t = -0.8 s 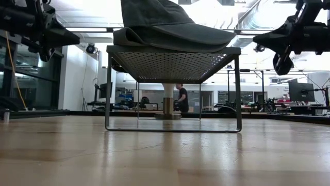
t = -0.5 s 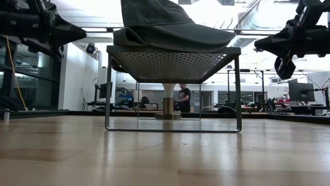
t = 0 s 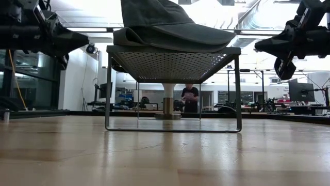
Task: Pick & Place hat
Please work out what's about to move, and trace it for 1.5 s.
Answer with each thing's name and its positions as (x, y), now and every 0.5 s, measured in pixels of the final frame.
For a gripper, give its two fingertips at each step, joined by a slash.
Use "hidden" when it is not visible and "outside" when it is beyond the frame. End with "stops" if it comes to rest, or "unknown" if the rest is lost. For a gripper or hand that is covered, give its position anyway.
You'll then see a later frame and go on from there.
robot's left gripper: (89, 42)/(88, 40) (89, 52)/(88, 50) stops

